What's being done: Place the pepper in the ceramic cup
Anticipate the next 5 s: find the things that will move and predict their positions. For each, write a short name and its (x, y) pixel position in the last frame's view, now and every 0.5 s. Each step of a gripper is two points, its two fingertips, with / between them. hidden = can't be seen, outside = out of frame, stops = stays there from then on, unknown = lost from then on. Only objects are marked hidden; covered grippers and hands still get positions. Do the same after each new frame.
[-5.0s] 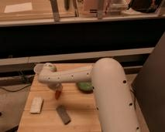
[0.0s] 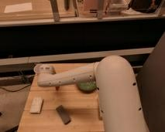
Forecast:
red pepper: (57, 84) (56, 85) (56, 85) (55, 86) (54, 86) stops
robot's right gripper: (60, 82)/(55, 82) (63, 81)/(53, 81) (64, 81)/(51, 81) (65, 80)/(50, 80) (66, 79)/(50, 79) (63, 79)/(53, 79) (65, 80)/(51, 79) (65, 81)/(50, 80) (64, 82)/(49, 81) (63, 82)/(47, 82) (62, 83)/(47, 82)

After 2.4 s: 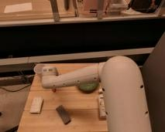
red pepper: (54, 87) (54, 87) (54, 87) (54, 87) (54, 87) (54, 87) (54, 87) (54, 87) (54, 87) (54, 86) (53, 83)
robot's right gripper: (64, 79)/(53, 79) (64, 79)/(52, 79) (66, 81)/(50, 80) (65, 82)/(49, 81) (63, 82)/(47, 82) (62, 82)/(47, 82) (62, 83)/(47, 83) (60, 83)/(49, 84) (56, 84)/(54, 84) (55, 83)/(54, 83) (54, 80)/(52, 80)

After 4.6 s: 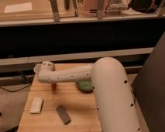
red pepper: (54, 86) (53, 83) (51, 79) (48, 77) (45, 74) (39, 70) (36, 66) (36, 64) (35, 64) (34, 63) (33, 62)
robot's right gripper: (54, 82)/(53, 82) (53, 79)/(52, 79) (52, 76)/(51, 76) (50, 74)/(49, 74) (47, 72)/(46, 71) (41, 68)/(40, 68) (39, 64)/(37, 64) (38, 62)/(37, 62) (38, 63)/(37, 64) (36, 62)/(35, 63) (36, 61)/(35, 62)

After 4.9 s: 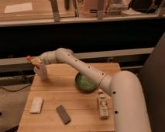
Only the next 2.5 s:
red pepper: (33, 62) (33, 62) (32, 61) (32, 60) (32, 60) (41, 72)
robot's right gripper: (36, 62)/(35, 62) (35, 61)/(35, 62) (35, 60)/(35, 61) (37, 58)/(31, 63) (40, 56)/(30, 65) (40, 56)/(30, 65)

